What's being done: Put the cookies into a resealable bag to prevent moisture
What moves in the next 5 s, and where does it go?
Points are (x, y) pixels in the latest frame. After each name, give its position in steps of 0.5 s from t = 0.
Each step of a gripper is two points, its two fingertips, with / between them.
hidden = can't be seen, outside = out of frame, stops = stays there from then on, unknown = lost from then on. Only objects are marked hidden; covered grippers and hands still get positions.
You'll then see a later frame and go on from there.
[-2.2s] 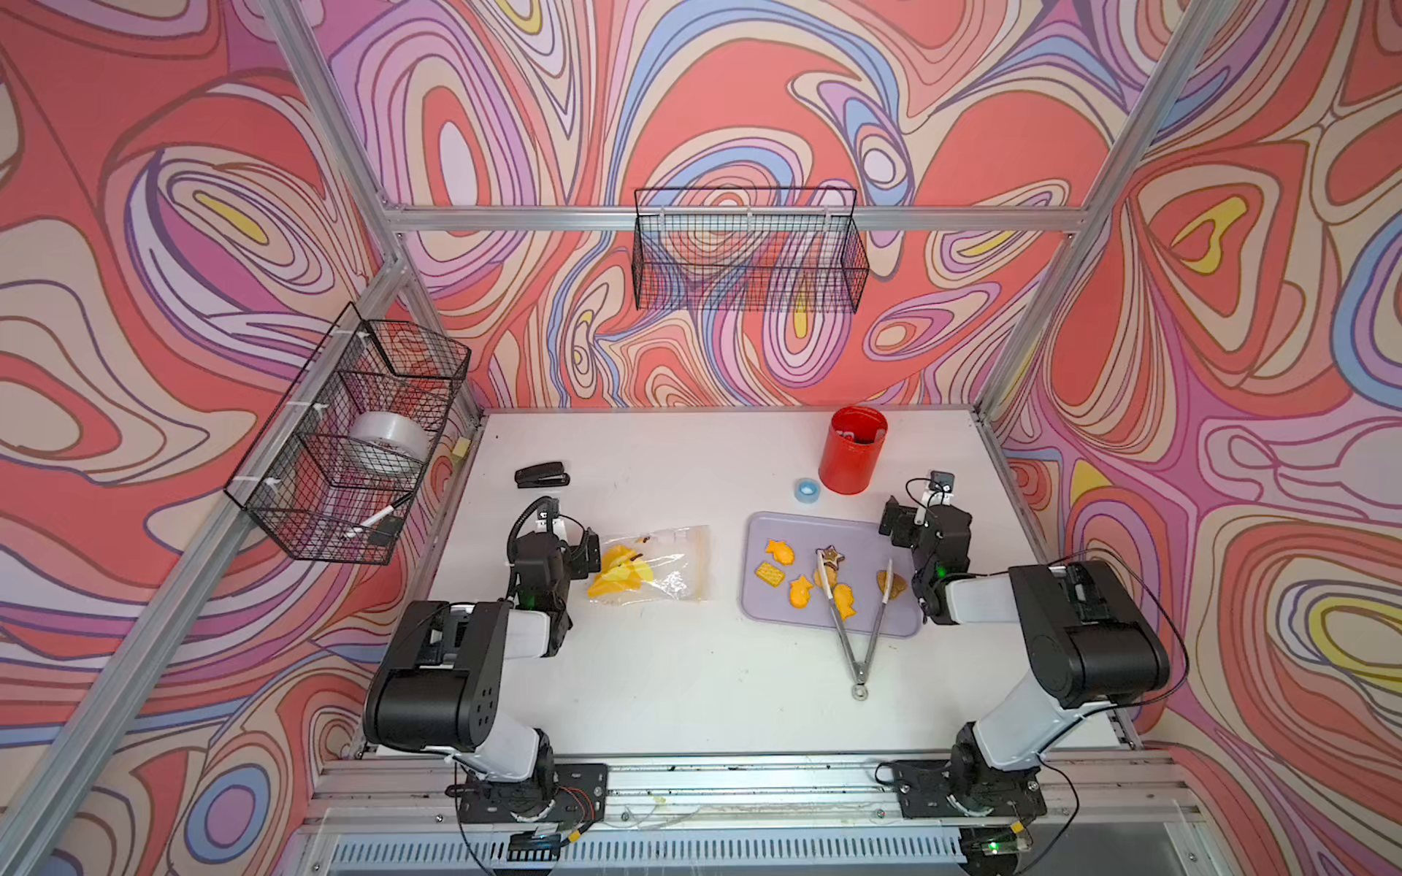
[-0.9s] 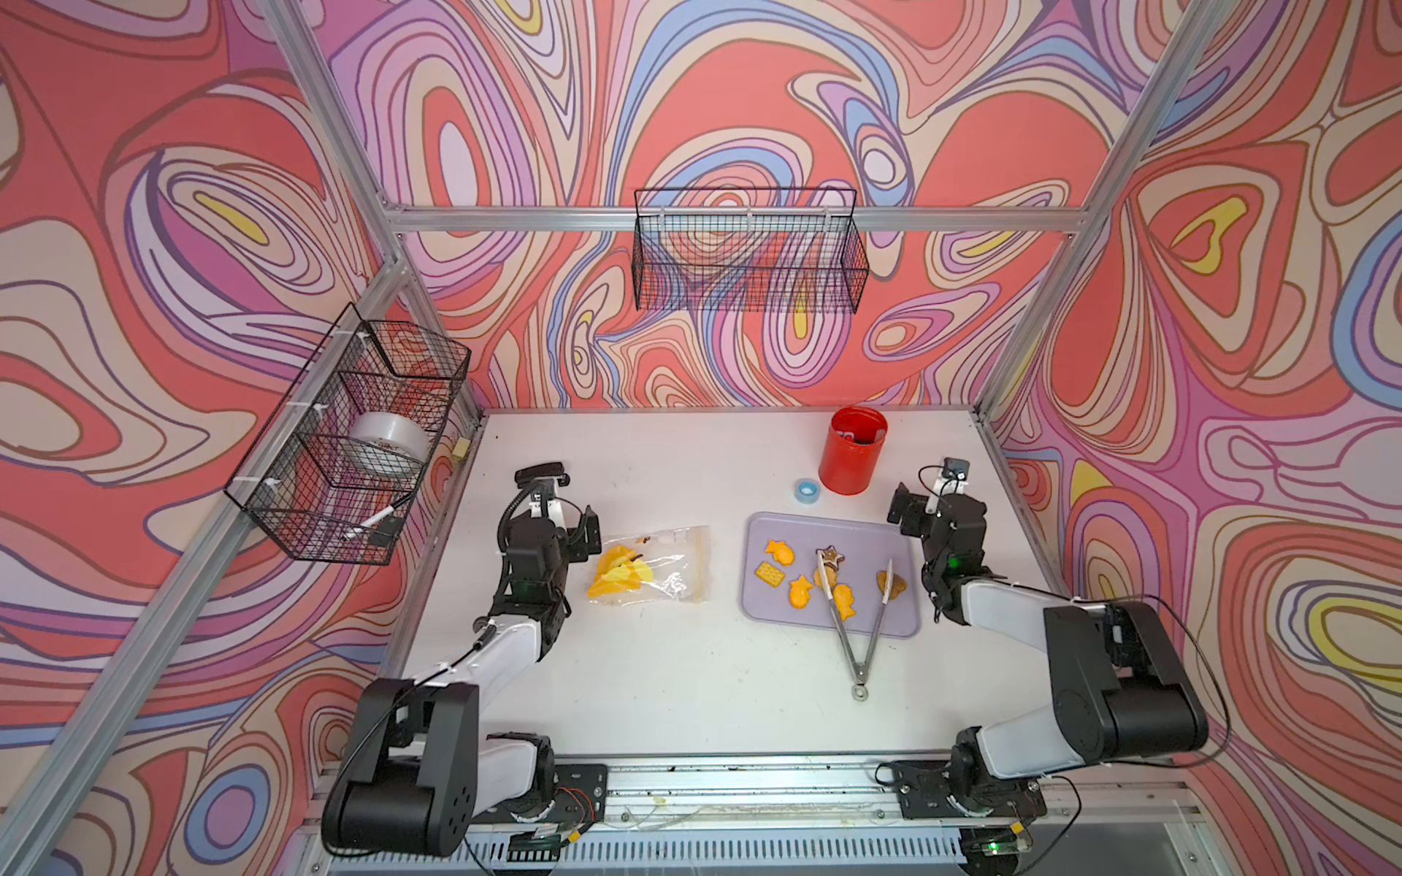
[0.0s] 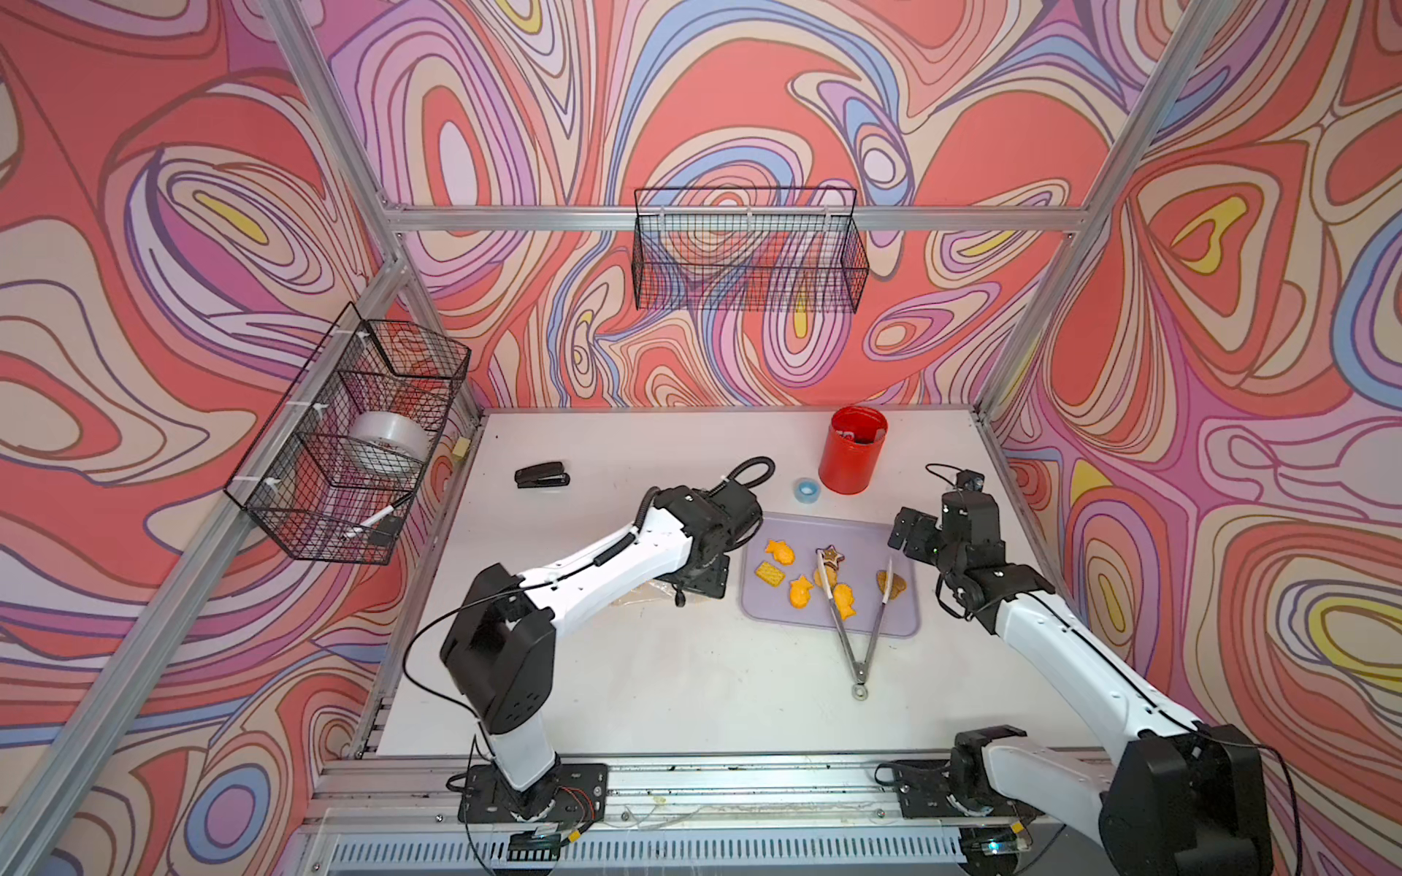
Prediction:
robot's left gripper: (651, 569)/(702, 581) (673, 555)/(716, 569) (663, 560)/(703, 572) (671, 565)/(685, 569) (676, 556)/(676, 556) (688, 552)/(688, 552) (678, 535)/(678, 535) stops
robot's right gripper: (898, 518)/(951, 535) (895, 520)/(949, 537) (892, 518)/(945, 534) (886, 519)/(939, 533) (806, 534)/(839, 540) (715, 548)/(744, 556) (710, 555)/(742, 562) (705, 555)/(748, 560) (790, 563)/(845, 565) (841, 647)/(898, 652) (834, 644)/(871, 652)

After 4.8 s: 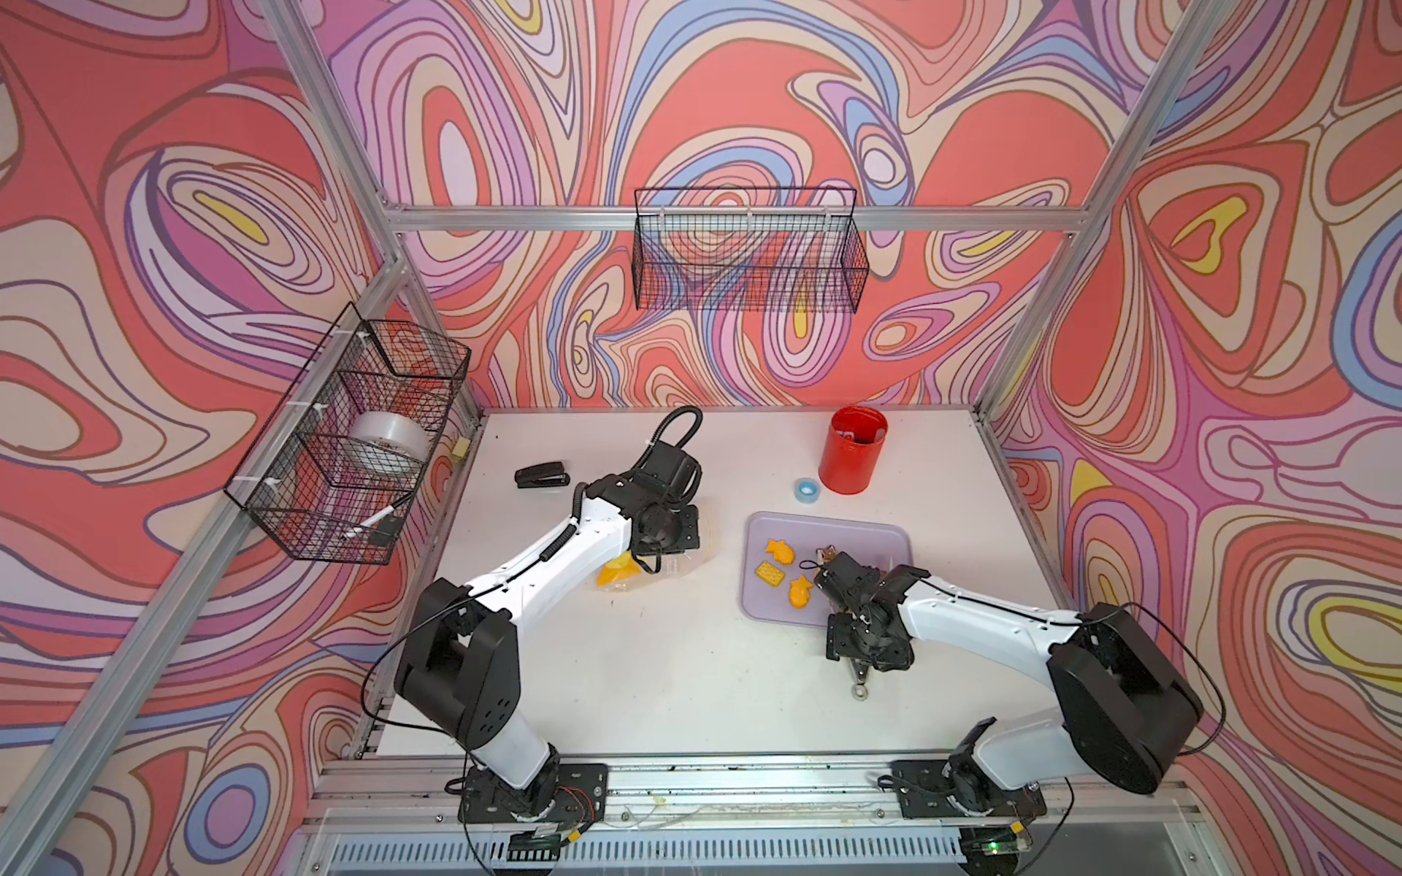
clear resealable bag with yellow print: (655, 558) (657, 558) (659, 556) (660, 556) (663, 556) (666, 556) (670, 556) (681, 555) (692, 554) stops
metal tongs with white tips: (856, 620) (858, 607) (868, 586) (877, 585) (879, 602) (881, 620) (876, 613) (843, 589) (810, 565) stops
orange fish-shaped cookie: hidden hidden hidden (849, 605) (852, 602) (854, 598) (850, 585) (806, 553) (762, 521) (745, 523) (713, 546)
robot's left gripper: (681, 540)/(681, 540) (682, 536)/(682, 536) (684, 537)/(684, 536) (685, 537)/(685, 537) (687, 540)/(687, 540) (694, 541)/(694, 541) (701, 543)/(701, 543) (716, 546)/(716, 546) stops
robot's right gripper: (838, 652)/(883, 658) (847, 641)/(874, 646) (854, 601)/(881, 600) (872, 615)/(901, 612) (879, 655)/(909, 652) (876, 651)/(904, 650) (872, 637)/(892, 635) (856, 599)/(875, 596) (810, 587)/(825, 585) (788, 586)/(804, 585) (795, 591)/(814, 589)

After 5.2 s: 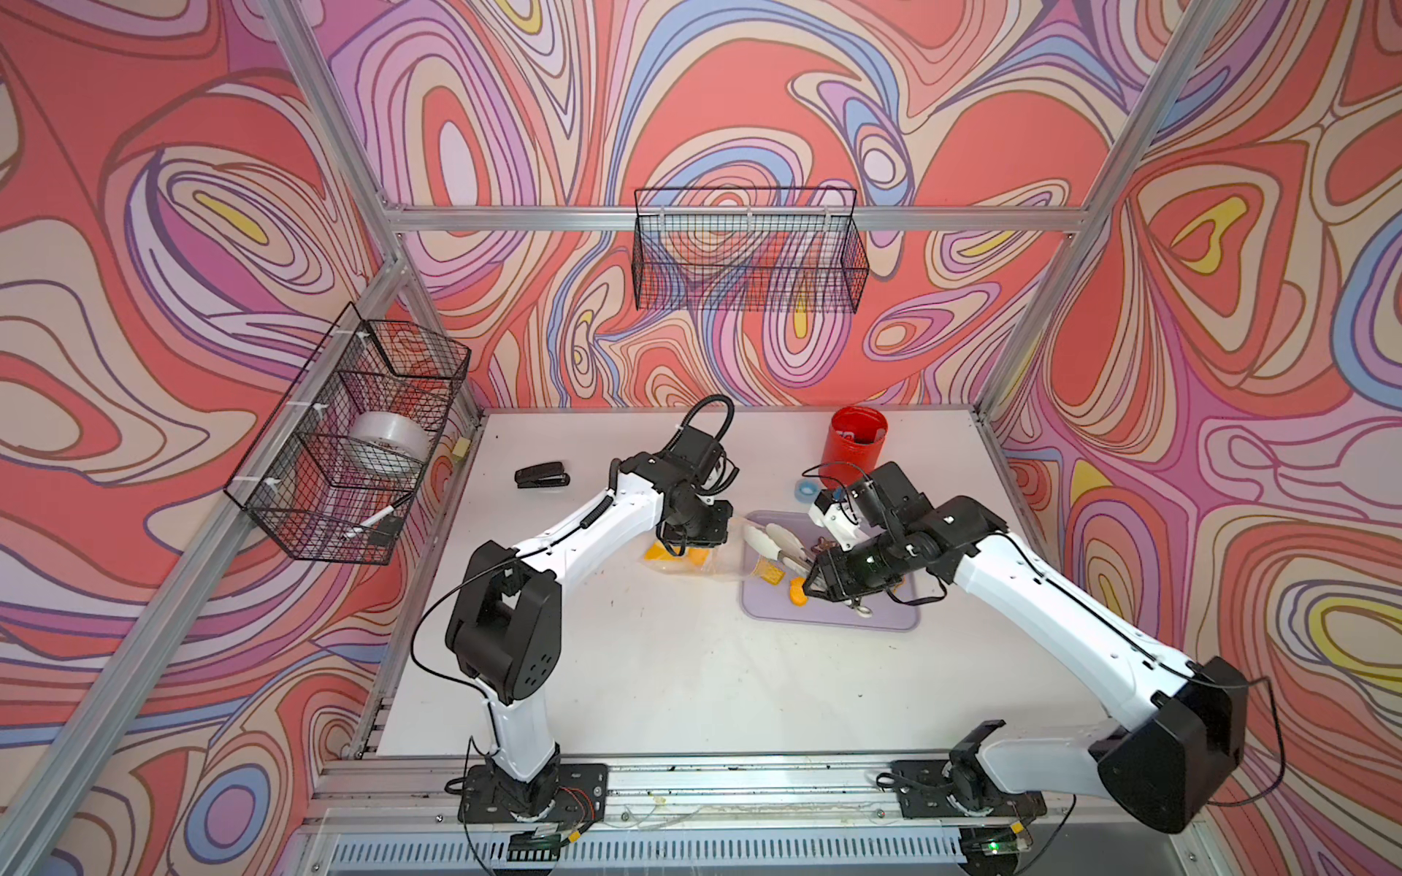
metal tongs with white tips: (804, 565) (833, 575) (854, 580) (844, 569) (834, 558) (804, 562) (782, 563) (798, 572) (824, 583) (836, 597) (839, 604)
round orange cookie: hidden hidden (829, 564) (812, 547) (794, 531) (761, 533) (720, 552) (708, 557) stops
robot's right gripper: (806, 590)/(824, 586) (851, 588)/(875, 584) (852, 604)/(876, 600) (860, 612)/(879, 608) (839, 583)/(856, 581) (798, 579)/(812, 577) (776, 580)/(792, 580) (788, 578)/(806, 576) (843, 601)/(866, 596) (825, 623)/(850, 618) (842, 630)/(868, 624)

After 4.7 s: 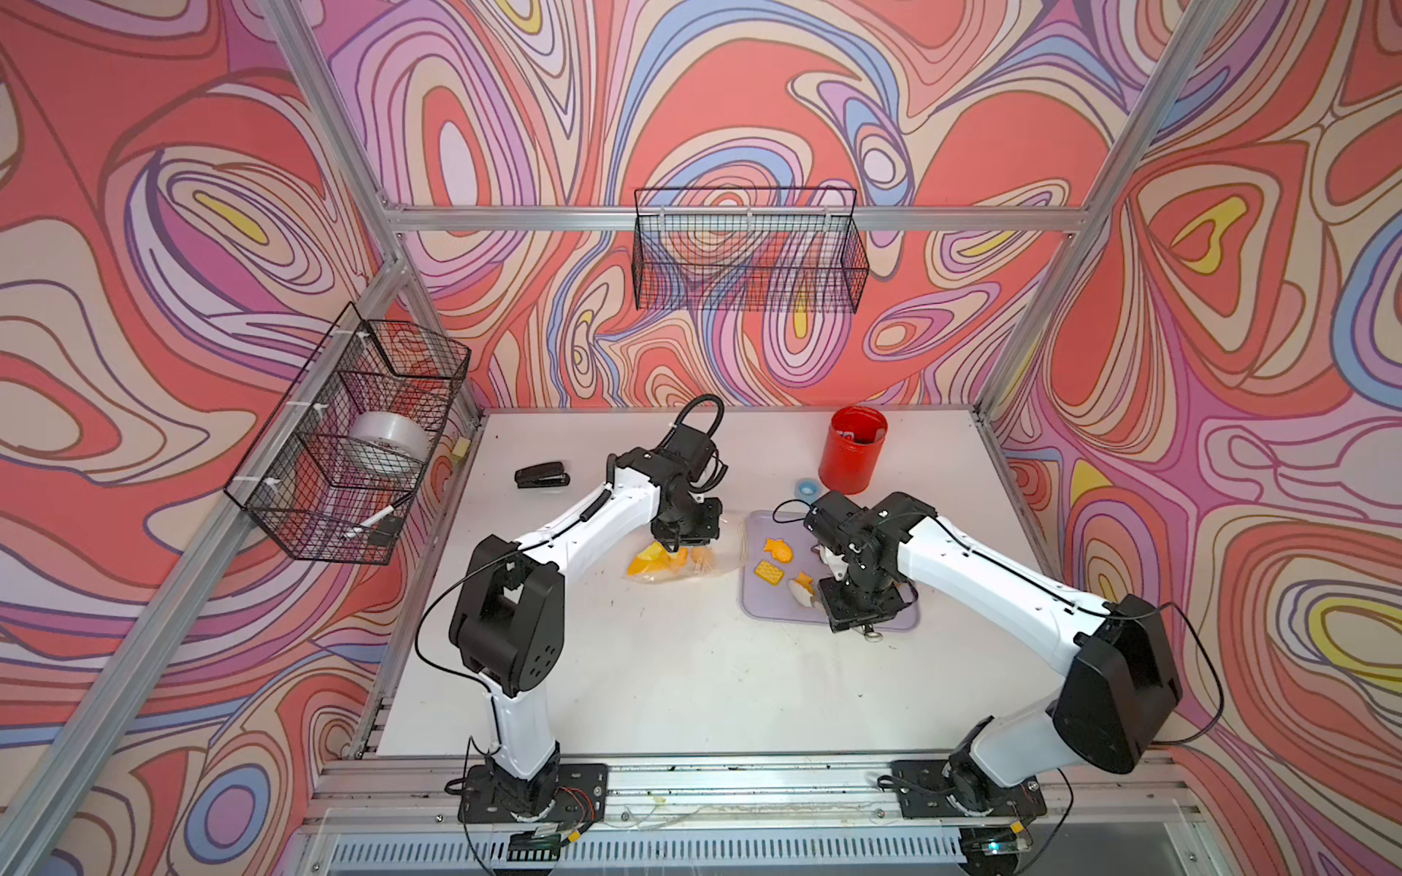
metal tongs with white tips: (837, 604) (840, 604) (844, 598) (816, 572) (792, 568) (780, 566) (832, 558) (849, 567) (856, 574) (855, 563) (811, 564)
orange fish-shaped cookie: (804, 585) (807, 583) (810, 575) (769, 537) (743, 534) (716, 550) stops
brown star cookie: hidden hidden (826, 547) hidden hidden hidden (826, 547) (826, 547) (833, 541) (823, 532) (763, 534)
robot's right gripper: (835, 628)/(860, 623) (837, 627)/(862, 620) (844, 629)/(862, 623) (818, 591)/(834, 587) (782, 587)/(797, 583) (770, 584)/(791, 581) (827, 575)/(849, 572) (847, 589)/(873, 584) (850, 595)/(869, 592) (856, 583)/(875, 580) (813, 586)/(829, 583)

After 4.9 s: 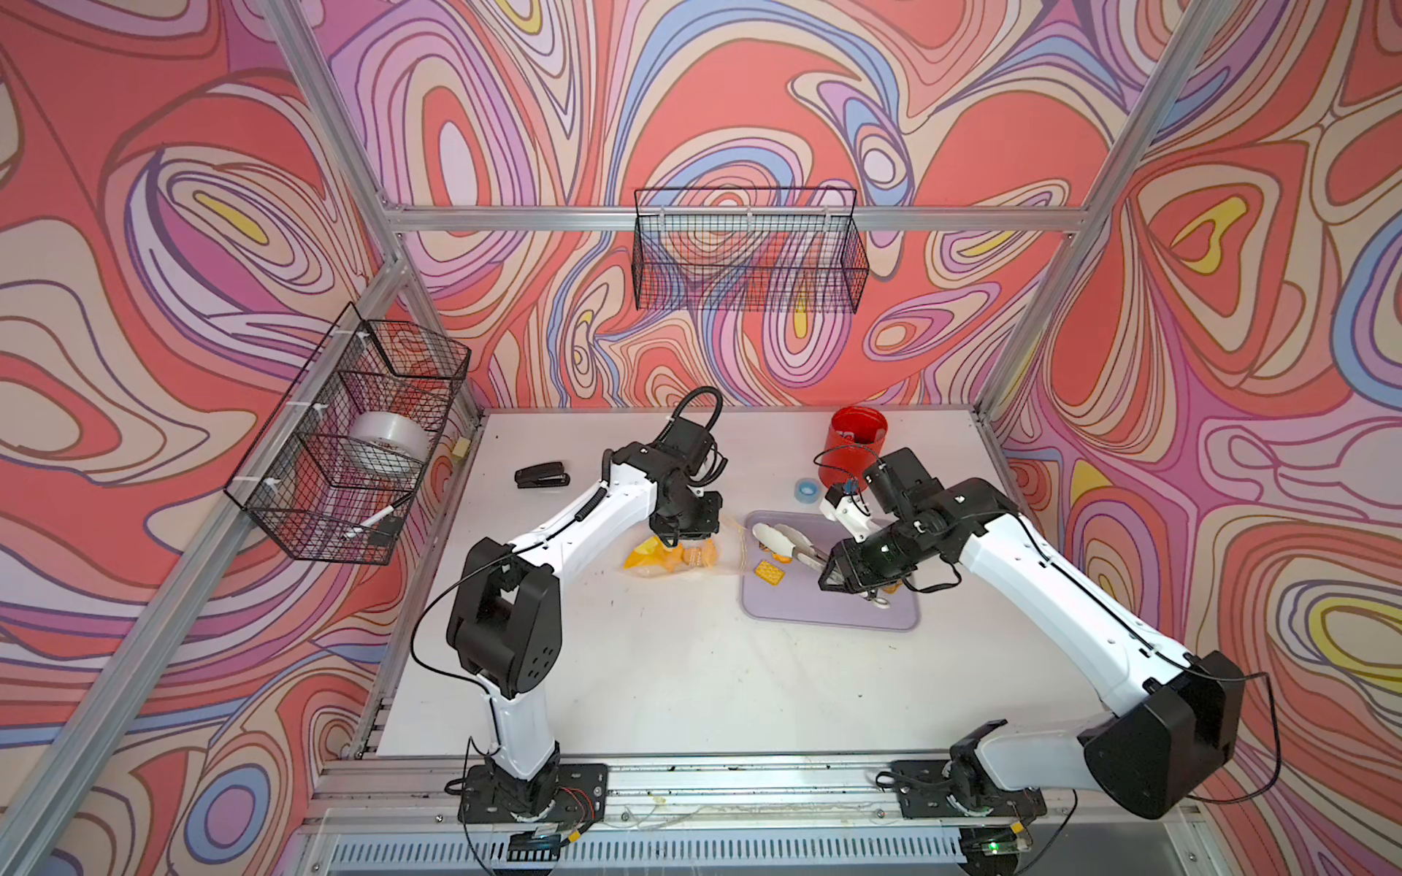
metal tongs with white tips: (817, 563) (784, 568) (766, 566) (794, 558) (813, 564) (821, 568) (817, 566) (791, 558) (783, 564) (820, 581) (808, 589)
brown star cookie: (769, 532) (738, 542) (720, 544) (717, 552) stops
orange fish-shaped cookie: (780, 552) (780, 552) hidden (780, 552) (781, 549) (784, 544) (773, 536) (737, 530) (718, 542) stops
robot's right gripper: (821, 585)/(837, 582) (788, 580)/(803, 578) (766, 583)/(783, 580) (793, 579)/(812, 572) (822, 583)/(845, 576) (821, 592)/(841, 583) (828, 580)/(844, 573) (796, 593)/(809, 585) (784, 582)/(804, 571) (827, 604)/(849, 592) (819, 612)/(839, 599)

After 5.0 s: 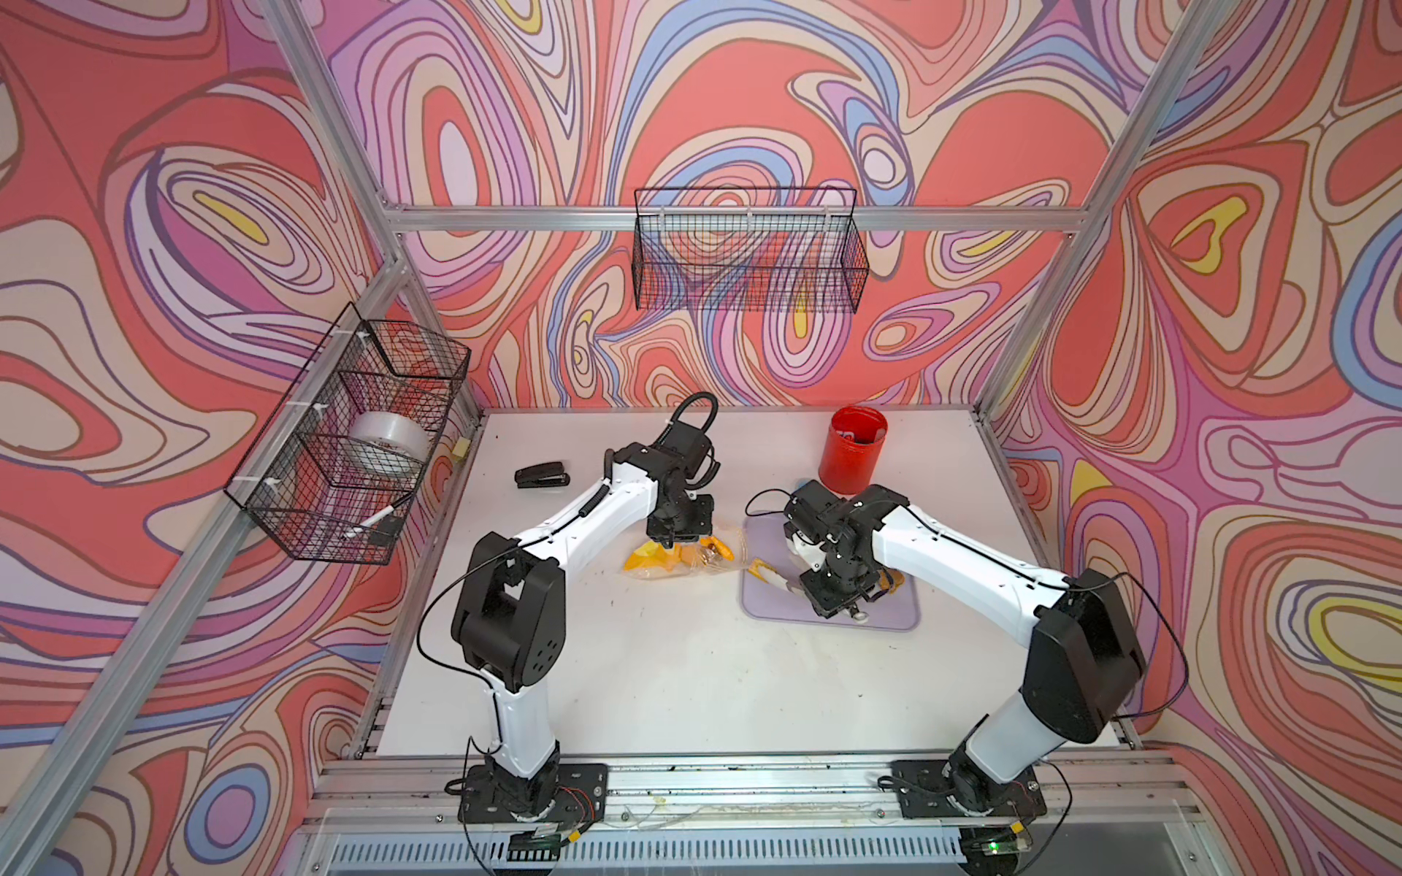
metal tongs with white tips: (808, 589) (808, 587) (810, 590) (813, 583) (809, 574) (768, 560) (789, 560) (892, 561) (902, 589) (890, 585) (887, 593)
rectangular orange cookie: (760, 569) (760, 572) (763, 570) (765, 556) (754, 542) (721, 545) (720, 553) stops
robot's right gripper: (819, 612)/(839, 599) (819, 608)/(839, 594) (815, 615)/(832, 601) (819, 605)/(834, 594) (821, 597)/(835, 587) (776, 583)/(791, 571) (793, 586)/(812, 571) (899, 577)/(927, 576) (898, 609)/(925, 610) (883, 602)/(909, 603) (882, 618)/(909, 619)

